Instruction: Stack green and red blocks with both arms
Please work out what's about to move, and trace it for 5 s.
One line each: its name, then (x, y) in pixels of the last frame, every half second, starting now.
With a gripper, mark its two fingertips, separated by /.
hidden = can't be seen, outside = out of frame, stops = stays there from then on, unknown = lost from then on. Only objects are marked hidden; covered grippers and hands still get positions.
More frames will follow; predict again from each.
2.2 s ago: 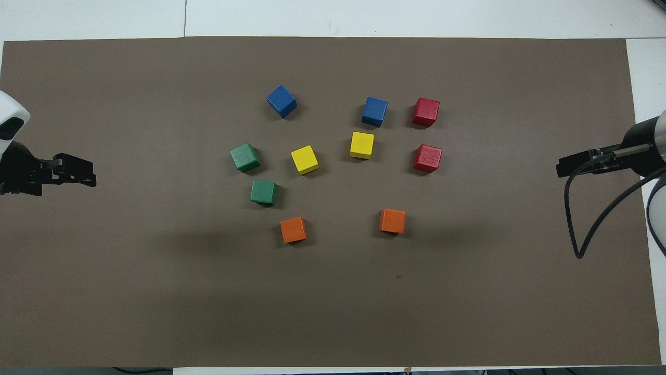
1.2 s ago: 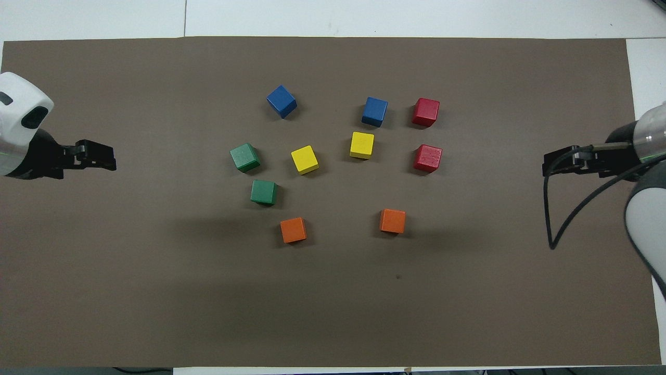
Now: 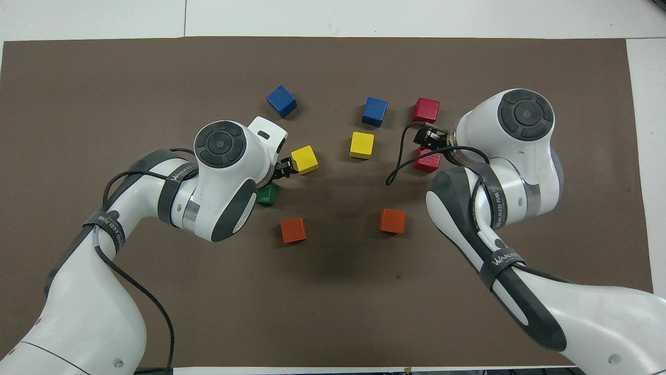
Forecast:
green block: (263, 192) (263, 192) (264, 192) (265, 193) (263, 192) (224, 184) (121, 162) (130, 162) stops
red block: (428, 158) (428, 158) (428, 158) (437, 156) (476, 153) (526, 158) (531, 165) (531, 165) hidden (531, 165) (531, 165)
robot's left gripper: (284, 172)/(249, 182) (283, 172)/(247, 181) (286, 176)/(249, 184) (281, 180)/(245, 189) (279, 190)/(248, 198) (215, 187)/(189, 192) (126, 163)/(102, 167) (142, 163)/(120, 168) (146, 142)/(110, 154) (250, 119)/(217, 139) (252, 128)/(220, 146)
robot's right gripper: (459, 162)/(424, 145) (445, 162)/(411, 150) (439, 158)/(415, 150) (438, 156)/(418, 151) (506, 144)/(482, 143) (552, 156)/(529, 158) (540, 160)/(519, 161) (551, 154)/(514, 157) (538, 126)/(496, 124) (477, 116)/(439, 108) (452, 111)/(416, 103)

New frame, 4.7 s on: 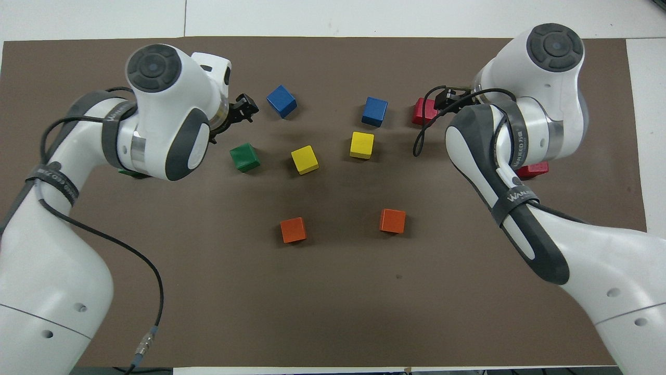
green block: (245, 157) (244, 158) (244, 160) (149, 158) (109, 158) (117, 160) stops
red block: (426, 111) hidden hidden hidden (528, 136) (538, 154) stops
robot's left gripper: (255, 124)/(223, 142) (259, 138)/(227, 155) (244, 151)/(225, 161) (148, 147)/(123, 153) (120, 153)/(97, 155) (129, 154)/(106, 157) (131, 155)/(109, 159) (132, 151)/(92, 159) (118, 153)/(69, 160) (119, 164)/(69, 170) (122, 164)/(72, 171)
robot's right gripper: (462, 111)/(424, 103) (447, 112)/(412, 104) (436, 110)/(413, 103) (436, 109)/(416, 104) (517, 113)/(493, 112) (552, 145)/(530, 146) (552, 148)/(529, 149) (552, 149)/(527, 150) (571, 145)/(530, 147) (600, 142)/(551, 147) (615, 170)/(563, 176)

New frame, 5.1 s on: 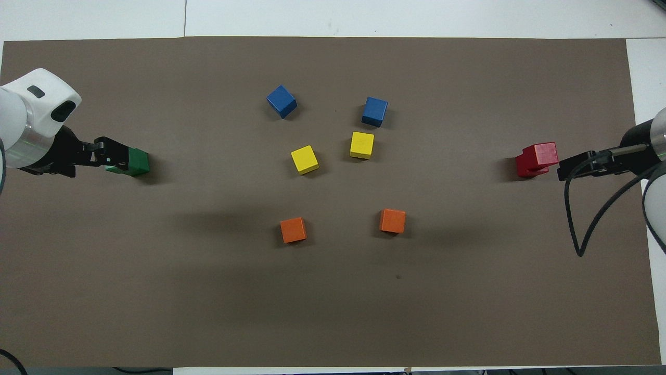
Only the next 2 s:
robot's left gripper: (122, 164)/(72, 170) (118, 171)/(67, 178) (123, 174)/(73, 182) (114, 173)/(62, 181) (100, 170)/(46, 179)

